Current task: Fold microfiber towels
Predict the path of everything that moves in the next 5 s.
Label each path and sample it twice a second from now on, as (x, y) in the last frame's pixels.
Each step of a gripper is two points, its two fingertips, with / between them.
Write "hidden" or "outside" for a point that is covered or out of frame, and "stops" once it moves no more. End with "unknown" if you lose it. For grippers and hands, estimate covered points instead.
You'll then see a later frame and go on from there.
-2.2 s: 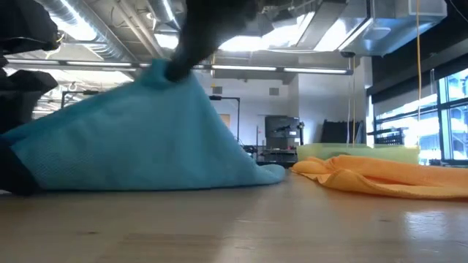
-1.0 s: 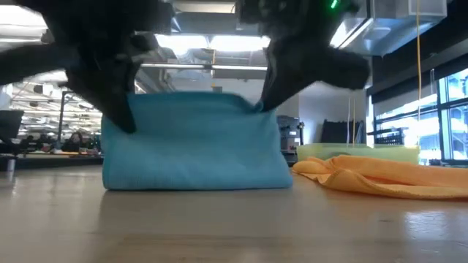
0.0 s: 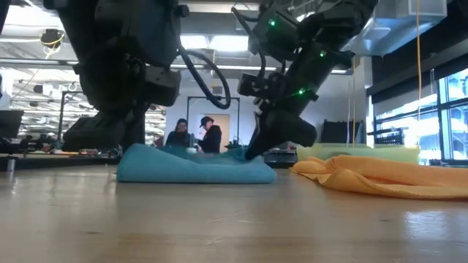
blue microfiber towel: (195, 165) (193, 166) (193, 166) (193, 166) (193, 166) (191, 165) (189, 165) (155, 167) (111, 176) (99, 178) (99, 178)
robot's left gripper: (141, 148)/(138, 154) (130, 140)/(126, 148) (131, 103)/(129, 110) (106, 127)/(103, 134) (66, 124)/(63, 129) (45, 113)/(39, 115) (45, 112)/(40, 113) (46, 111)/(41, 113) (44, 115)/(38, 116) (59, 147)/(55, 148) (41, 175)/(34, 179)
robot's right gripper: (248, 159)/(248, 158) (232, 149)/(232, 146) (231, 144)/(233, 140) (183, 115)/(187, 121) (125, 145)/(139, 150) (142, 163)/(155, 164) (133, 154)/(134, 154) (99, 138)/(101, 139) (37, 146)/(41, 146) outside/(23, 102) (172, 138)/(181, 147)

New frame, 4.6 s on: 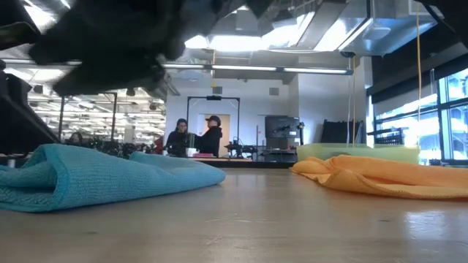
blue microfiber towel: (99, 178) (99, 178) (99, 178) (91, 178) (90, 176) (158, 167) (244, 156) (300, 140) (309, 137) (336, 138) (360, 146)
translucent green bin: (358, 159) (358, 159) (358, 159) (358, 159) (358, 159) (361, 157) (365, 155) (365, 150) (364, 159) stops
robot's left gripper: (58, 151)/(53, 152) (41, 180)/(33, 183) (45, 177)/(37, 181) (51, 174)/(45, 178) (52, 174)/(46, 177) (72, 128)/(69, 130) (71, 129)/(67, 130) (70, 129)/(66, 130) (64, 133)/(60, 134) (62, 134)/(58, 135) (72, 133)/(68, 134)
robot's right gripper: (25, 53)/(50, 88) (181, 143)/(189, 154) (165, 157)/(174, 182) (153, 178)/(163, 201) (153, 206)/(153, 207) (253, 162)/(253, 162) (302, 150)/(302, 149) (314, 124)/(314, 124) (315, 135)/(315, 135) (356, 135)/(356, 135) (370, 148)/(373, 146)

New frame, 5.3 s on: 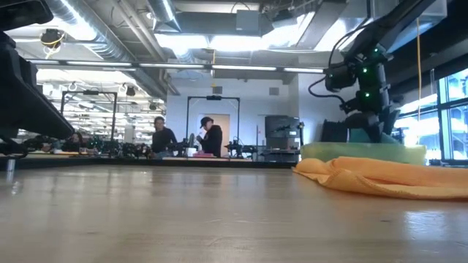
blue microfiber towel: (363, 148) (364, 151) (363, 155) stops
orange microfiber towel: (389, 178) (389, 178) (389, 178) (389, 178) (389, 178) (389, 178) (389, 178) (389, 178) (392, 178) (367, 183) (293, 187)
robot's left gripper: (69, 135)/(66, 136) (71, 133)/(67, 135) (78, 130)/(75, 132) (77, 131)/(74, 133) (78, 135)/(75, 137) (183, 99)/(183, 98) (276, 71)/(279, 68) (339, 119)/(344, 118) (340, 197)/(344, 200) (303, 212)/(308, 218) (151, 183)/(148, 190)
robot's right gripper: (377, 146)/(387, 139) (340, 129)/(351, 129) (364, 148)/(369, 144) (363, 162)/(367, 159) (351, 133)/(356, 131) (358, 139)/(358, 144) (372, 150)/(370, 151) (347, 117)/(346, 116) (343, 108)/(343, 107) (347, 116)/(347, 115) (340, 133)/(338, 134)

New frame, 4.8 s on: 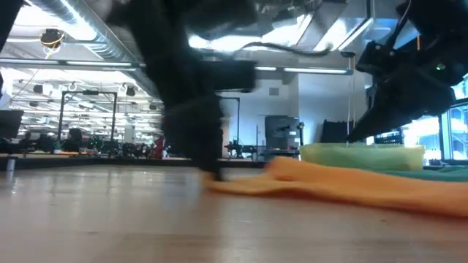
orange microfiber towel: (351, 186) (177, 189) (165, 189) (168, 188) (184, 183) (227, 183) (240, 184) (241, 184) (247, 194) (260, 219) (268, 221)
robot's left gripper: (212, 195)/(213, 202) (93, 177)/(87, 187) (91, 177)/(87, 187) (93, 176)/(89, 186) (95, 175)/(91, 185) (89, 176)/(85, 186) (83, 177)/(78, 187) (91, 180)/(85, 190) (77, 189)/(67, 200) (42, 201)/(17, 213) (205, 88)/(205, 93)
robot's right gripper: (349, 141)/(348, 141) (311, 117)/(309, 120) (237, 166)/(237, 154) (235, 175)/(235, 169) (285, 150)/(285, 149) (412, 182)/(411, 181) (405, 155)/(400, 152) (358, 49)/(342, 63) (411, 222)/(382, 223) outside outside

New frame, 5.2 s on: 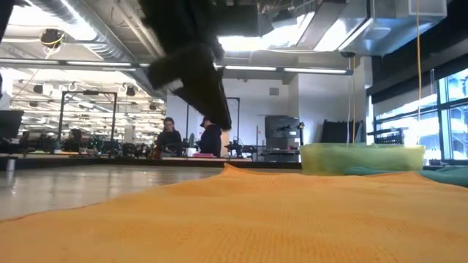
robot's left gripper: (228, 122)/(227, 127) (189, 64)/(175, 60) (95, 13)/outside outside outside (22, 173)/outside outside outside (51, 234)/outside (25, 243)/(22, 244) (20, 243)/(19, 243)

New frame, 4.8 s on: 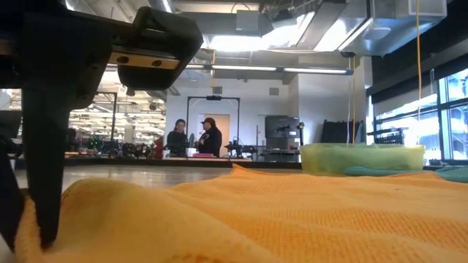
orange microfiber towel: (259, 218) (259, 218) (257, 218) (265, 214) (303, 200) (319, 186) (335, 171) (334, 175) (335, 181) (332, 185) (320, 187)
robot's left gripper: (27, 242)/(26, 242) (23, 241)/(22, 242) (13, 243)/(11, 243) (24, 240)/(23, 241) (112, 152)/(112, 152) (230, 95)/(230, 95) (249, 122)/(249, 122) (249, 134)/(248, 134) (249, 140)/(248, 145) (224, 147)/(218, 151) (190, 200)/(181, 205)
robot's right gripper: outside outside outside outside outside outside outside (437, 145)/(435, 143) (433, 151)/(429, 139) outside outside

